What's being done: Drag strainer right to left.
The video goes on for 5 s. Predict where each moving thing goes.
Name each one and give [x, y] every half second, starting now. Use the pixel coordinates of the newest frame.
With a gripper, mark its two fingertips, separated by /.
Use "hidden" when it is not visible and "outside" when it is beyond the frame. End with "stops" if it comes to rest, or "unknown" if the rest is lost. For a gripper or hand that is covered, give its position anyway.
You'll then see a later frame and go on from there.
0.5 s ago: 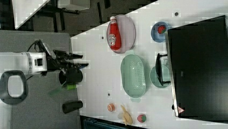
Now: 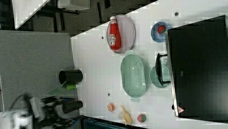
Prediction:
green oval strainer: [133, 76] [133, 76] [133, 76] [133, 76] [133, 75] [132, 75] [130, 75] [120, 76] [114, 77] [110, 78] [106, 77]
black robot gripper: [71, 100]/[78, 119] [91, 88]/[97, 106] [110, 77]/[115, 93] [128, 67]/[131, 81] [131, 68]/[134, 82] [133, 70]/[136, 83] [129, 69]/[131, 82] [120, 70]/[122, 83] [115, 72]/[116, 85] [111, 73]/[112, 85] [106, 73]/[107, 85]

